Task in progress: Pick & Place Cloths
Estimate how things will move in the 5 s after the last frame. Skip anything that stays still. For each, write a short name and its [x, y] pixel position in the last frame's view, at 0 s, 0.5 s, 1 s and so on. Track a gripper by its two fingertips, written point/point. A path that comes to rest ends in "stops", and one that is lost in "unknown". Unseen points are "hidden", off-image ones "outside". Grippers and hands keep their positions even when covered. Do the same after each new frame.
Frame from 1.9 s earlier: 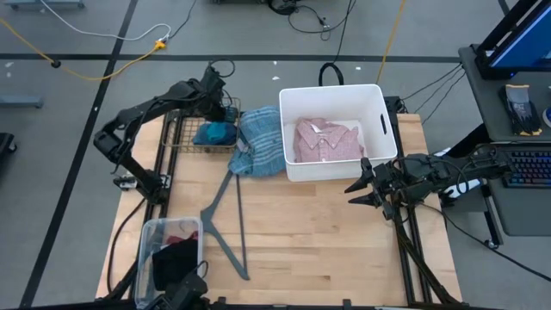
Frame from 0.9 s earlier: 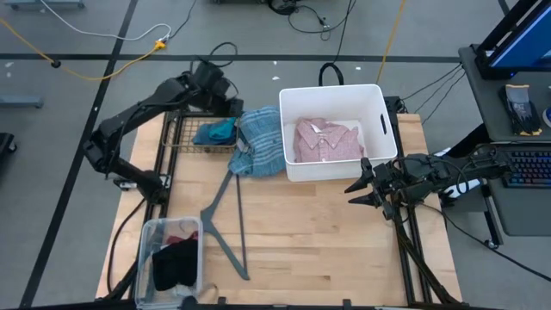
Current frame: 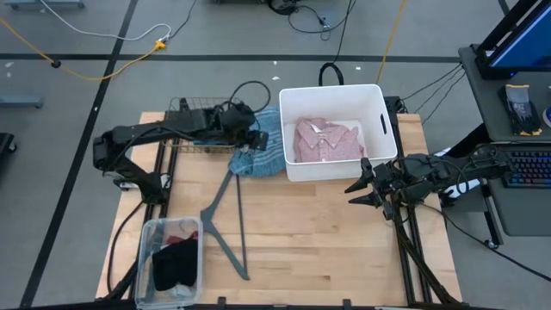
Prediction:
blue striped shirt: [259, 142] [259, 142] [259, 142] [259, 142] [259, 143] [259, 143] [260, 139] [254, 126] [252, 117] [266, 130] [273, 159]
robot's left gripper: [254, 139]/[262, 141] [255, 145]/[263, 147] [254, 146]/[266, 148] [252, 148]/[268, 150] [256, 153]/[271, 155] [260, 155]/[267, 155] [263, 144]/[263, 144] [254, 122]/[254, 122] [244, 108]/[244, 108] [254, 120]/[254, 121] [244, 171]/[244, 171]

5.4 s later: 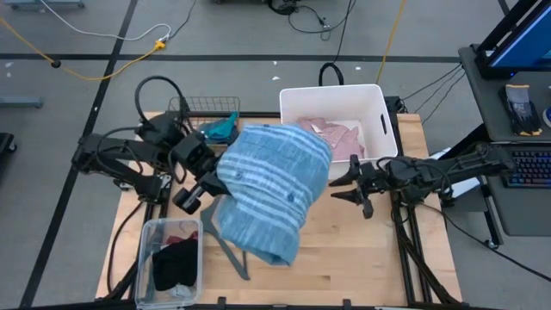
blue striped shirt: [273, 188] [281, 163] [288, 122] [296, 118] [321, 120] [335, 114] [335, 113] [335, 120] [336, 131] [337, 137] [336, 136]
robot's left gripper: [241, 192]/[241, 192] [262, 158]/[261, 158] [267, 103]/[267, 103] [281, 104]/[281, 104] [314, 103]/[314, 103] [333, 99]/[333, 99] [335, 102]/[335, 102] [338, 121]/[339, 121] [342, 139]/[346, 144] [336, 142]/[338, 149] [301, 157]/[303, 169]
robot's right gripper: [331, 195]/[330, 187] [331, 186]/[330, 177] [335, 182]/[333, 173] [335, 183]/[333, 174] [348, 187]/[346, 178] [360, 187]/[358, 179] [363, 198]/[360, 189] [363, 198]/[360, 189] [363, 199]/[360, 190] [364, 201]/[361, 192] [366, 204]/[363, 196]

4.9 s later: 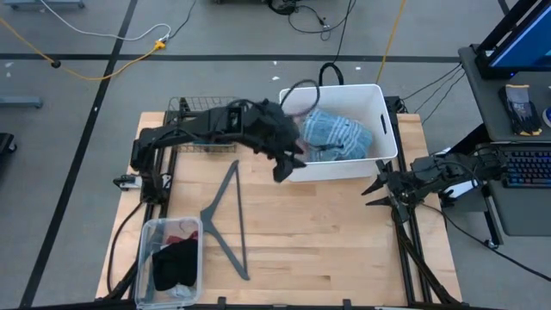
robot's left gripper: [304, 152]/[307, 164] [301, 165]/[303, 179] [315, 180]/[317, 194] [312, 184]/[315, 196] [271, 180]/[273, 192] [237, 178]/[239, 188] [233, 189]/[232, 200] [222, 190]/[219, 202] [221, 196]/[217, 208] stops
robot's right gripper: [366, 204]/[363, 196] [367, 206]/[363, 197] [368, 211]/[363, 203] [358, 222]/[354, 214] [361, 220]/[357, 213] [363, 221]/[360, 214] [358, 225]/[355, 218] [358, 225]/[354, 218] [355, 221]/[352, 213] stops

